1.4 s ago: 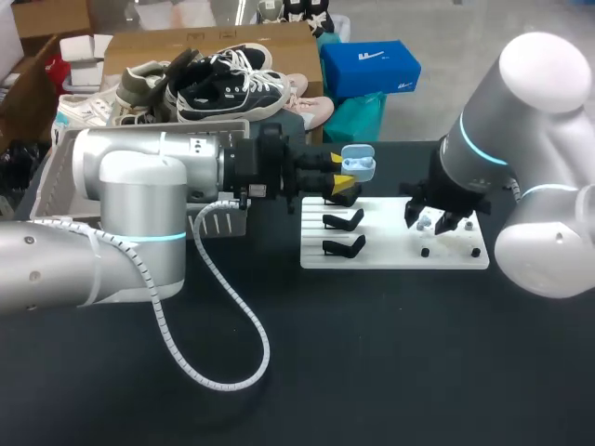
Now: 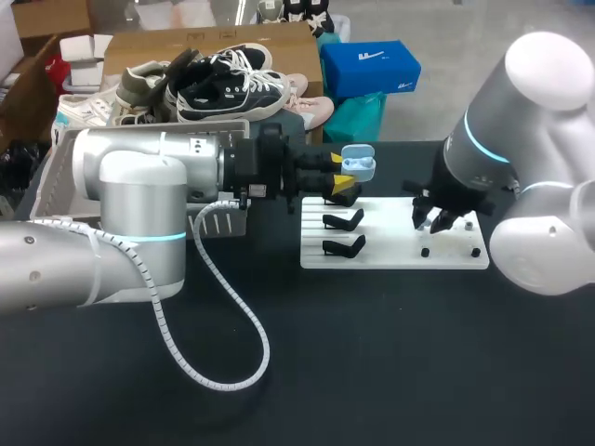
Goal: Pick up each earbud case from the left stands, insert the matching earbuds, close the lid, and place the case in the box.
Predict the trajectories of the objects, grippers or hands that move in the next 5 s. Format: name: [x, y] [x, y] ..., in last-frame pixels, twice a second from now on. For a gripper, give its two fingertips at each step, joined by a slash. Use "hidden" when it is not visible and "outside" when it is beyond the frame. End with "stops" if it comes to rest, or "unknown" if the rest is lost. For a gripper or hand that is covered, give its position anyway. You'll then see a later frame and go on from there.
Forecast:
light blue earbud: [424, 222] [425, 222] [430, 218] [429, 211] [401, 183] [369, 162] [357, 160] [351, 161] stops
robot's right gripper: [420, 225]/[432, 229] [422, 225]/[430, 227] [426, 219]/[434, 220] [427, 213]/[436, 212] [405, 181]/[414, 177] [377, 160]/[385, 155] [362, 154]/[369, 149] [355, 158]/[362, 153] [354, 159]/[360, 154] [351, 159]/[358, 154] [349, 163]/[356, 157]

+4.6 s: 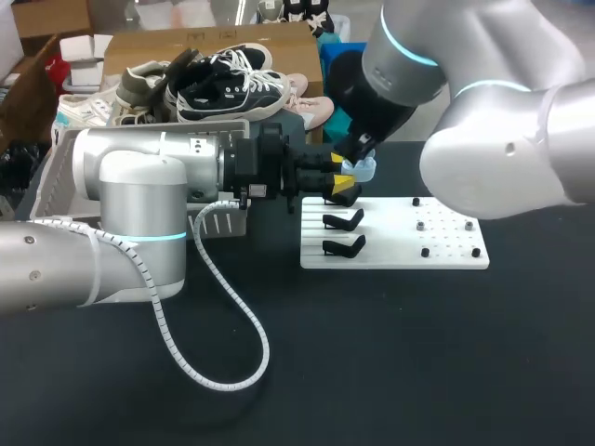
light blue earbud case: [358, 164] [358, 164] [358, 164] [359, 164] [359, 164] [359, 164] [359, 164] [359, 164] [359, 166] [352, 166] [306, 151]
robot's left gripper: [351, 167]/[353, 179] [350, 167]/[352, 180] [350, 167]/[352, 179] [351, 167]/[353, 179] [351, 167]/[353, 179] [351, 167]/[353, 179] [351, 167]/[353, 179] [351, 167]/[353, 179] [351, 167]/[353, 180] [350, 166]/[352, 179] [298, 150]/[301, 162]
robot's right gripper: [351, 160]/[357, 155] [349, 163]/[355, 158] [346, 164]/[355, 156] [345, 165]/[357, 155] [346, 164]/[358, 154] [354, 142]/[367, 133] [365, 128]/[381, 120] [358, 137]/[372, 130] [361, 142]/[375, 135] [366, 146]/[379, 139] [381, 153]/[395, 147]

